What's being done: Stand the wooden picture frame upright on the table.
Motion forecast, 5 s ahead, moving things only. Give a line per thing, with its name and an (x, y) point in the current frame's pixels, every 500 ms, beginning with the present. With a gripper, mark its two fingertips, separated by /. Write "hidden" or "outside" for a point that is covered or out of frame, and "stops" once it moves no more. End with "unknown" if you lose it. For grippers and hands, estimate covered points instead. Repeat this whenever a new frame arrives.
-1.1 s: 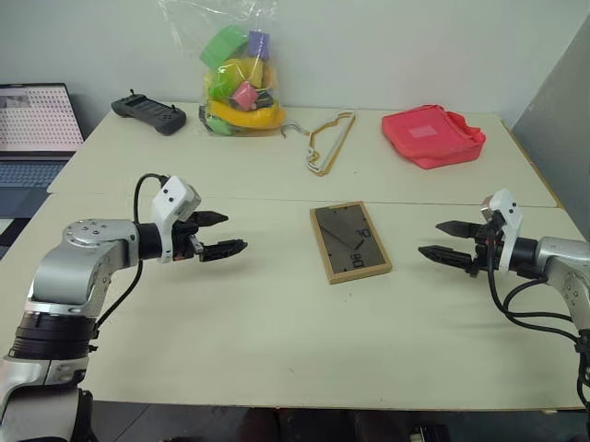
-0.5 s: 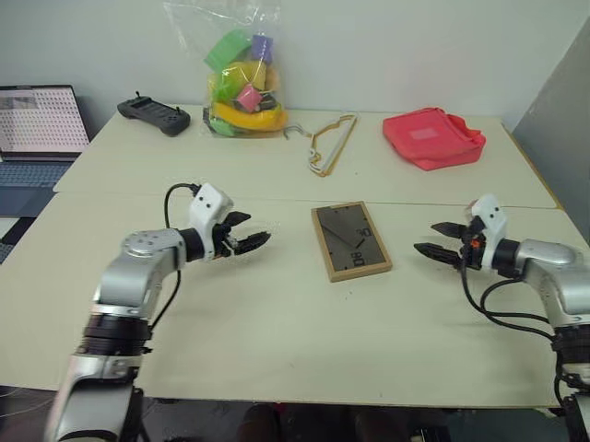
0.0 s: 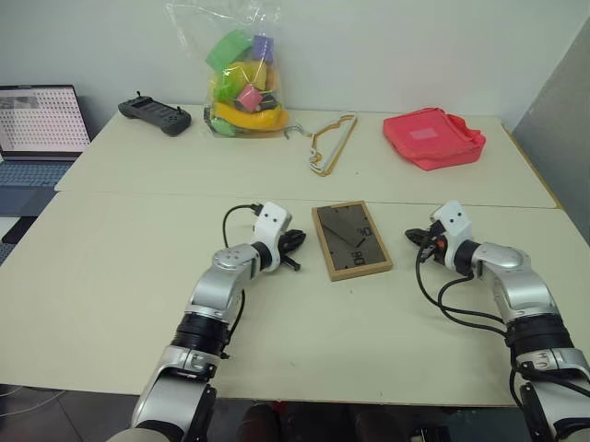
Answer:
wooden picture frame: (351, 240) (339, 248) (321, 271) (321, 271) (321, 271) (320, 270) (315, 266) (308, 259) (310, 246) (314, 240) (317, 240)
left gripper: (302, 232)/(306, 236) (305, 252)/(308, 255) (281, 288)/(284, 292) (245, 265)/(254, 274) (277, 281)/(281, 286) (293, 274)/(293, 277) (312, 274)/(308, 278) (308, 277)/(304, 280) (309, 267)/(305, 271) (313, 261)/(310, 266) (315, 263)/(311, 268)
right gripper: (407, 231)/(405, 234) (372, 262)/(371, 265) (357, 286)/(355, 289) (387, 266)/(385, 268) (377, 266)/(375, 269) (355, 270)/(353, 273) (353, 268)/(351, 271) (374, 257)/(372, 260) (352, 227)/(346, 238) (327, 209)/(316, 228) (326, 211)/(317, 227)

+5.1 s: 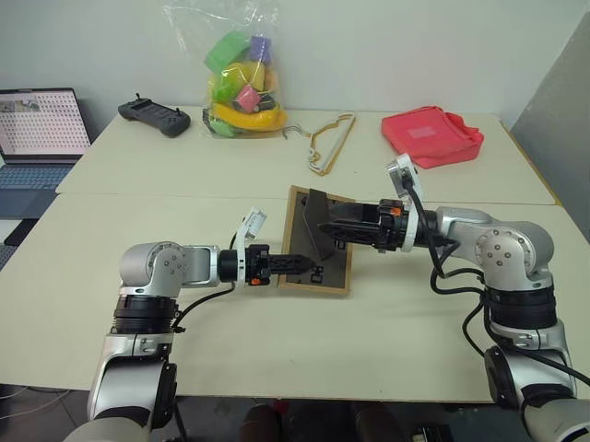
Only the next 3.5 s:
wooden picture frame: (317, 240) (314, 245) (319, 243) (328, 246) (332, 250) (334, 229) (331, 203) (325, 217)
left gripper: (315, 263)/(312, 268) (310, 267)/(307, 272) (313, 264)/(309, 269) (322, 266)/(317, 271) (323, 259)/(316, 266) (292, 245)/(295, 257) (249, 243)/(274, 260) (252, 246)/(279, 268)
right gripper: (325, 211)/(317, 227) (376, 224)/(363, 251) (381, 218)/(367, 253) (357, 209)/(354, 244) (353, 211)/(356, 237) (355, 215)/(355, 231) (347, 219)/(341, 232) (334, 237)/(327, 247)

